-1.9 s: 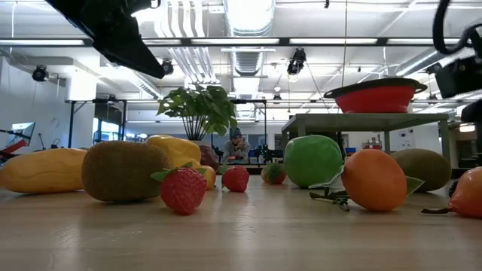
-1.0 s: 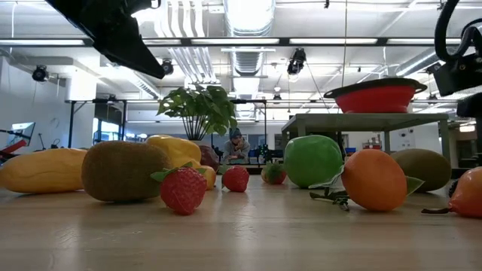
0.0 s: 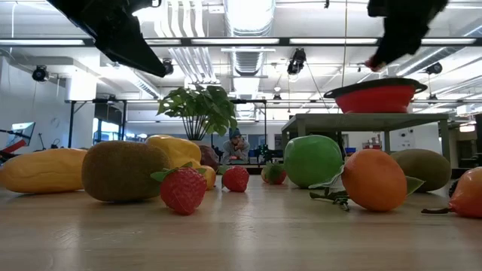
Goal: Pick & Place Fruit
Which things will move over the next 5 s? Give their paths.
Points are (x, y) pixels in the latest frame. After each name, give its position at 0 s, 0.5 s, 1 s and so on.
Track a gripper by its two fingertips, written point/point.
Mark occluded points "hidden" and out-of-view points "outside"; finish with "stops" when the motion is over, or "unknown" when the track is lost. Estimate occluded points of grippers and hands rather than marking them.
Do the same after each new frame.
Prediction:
robot's right gripper: (372, 67)/(373, 71) (362, 58)/(366, 58) (365, 89)/(370, 89) (370, 102)/(374, 101) (371, 102)/(377, 101) (369, 83)/(374, 83) (361, 49)/(364, 52) (365, 38)/(364, 45) (418, 53)/(415, 62) outside outside

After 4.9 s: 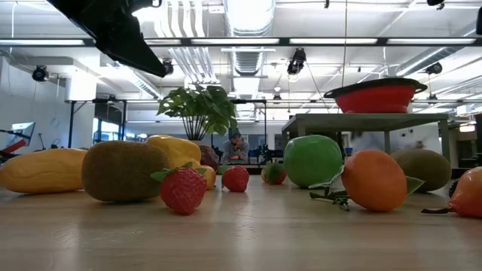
red strawberry: hidden hidden hidden hidden hidden hidden hidden (410, 77) (368, 72) (360, 54) hidden
robot's right gripper: outside outside outside outside outside outside outside (392, 75)/(395, 82) (359, 73)/(364, 76) (355, 66)/(361, 67) (364, 98)/(371, 97)

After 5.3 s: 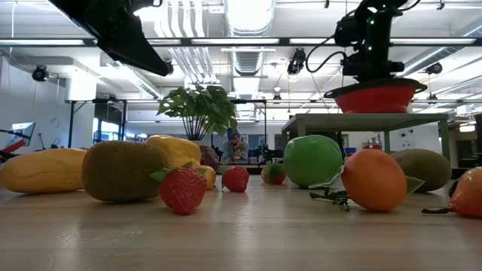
robot's right gripper: (368, 103)/(375, 102) (367, 99)/(377, 98) (361, 65)/(369, 67) (342, 15)/(343, 25) (341, 20)/(341, 27) (332, 39)/(332, 47) (323, 63)/(323, 73) (314, 99)/(314, 104) (307, 127)/(308, 129) (310, 126)/(311, 128) (307, 138)/(310, 140)

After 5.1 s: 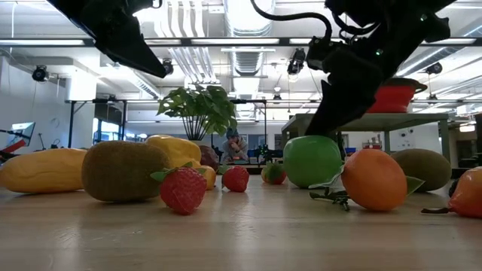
green apple: (313, 161) (319, 162) (315, 146) (322, 96) (320, 52) (323, 59) (340, 69) (356, 79) (364, 85) hidden hidden
robot's right gripper: (308, 139)/(310, 141) (309, 140)/(309, 140) (304, 127)/(304, 127) (313, 77)/(313, 77) (314, 38)/(314, 38) (319, 47)/(319, 47) (331, 59)/(331, 59) (350, 70)/(350, 70) (363, 80)/(363, 80) (368, 94)/(368, 94) (368, 96)/(368, 96)

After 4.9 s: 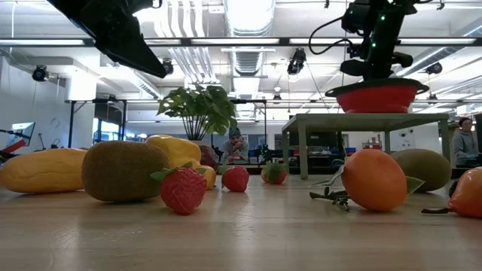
robot's right gripper: (368, 96)/(368, 96) (366, 96)/(367, 96) (362, 95)/(369, 94) (348, 74)/(356, 75) (329, 55)/(333, 57) (317, 35)/(320, 38) (318, 8)/(320, 16) outside outside outside outside

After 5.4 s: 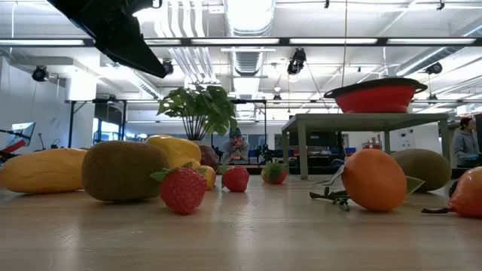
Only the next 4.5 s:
orange-red pear with stem: (471, 193) (471, 193) (471, 193) (474, 192) (477, 189) (480, 188) (447, 130) (413, 72) (371, 28) (344, 30)
robot's right gripper: outside (461, 4)/(438, 35) outside/(479, 89) outside/(479, 140) outside/(475, 195) outside outside (438, 78)/(418, 85) (367, 31)/(362, 38) (338, 35)/(338, 39)

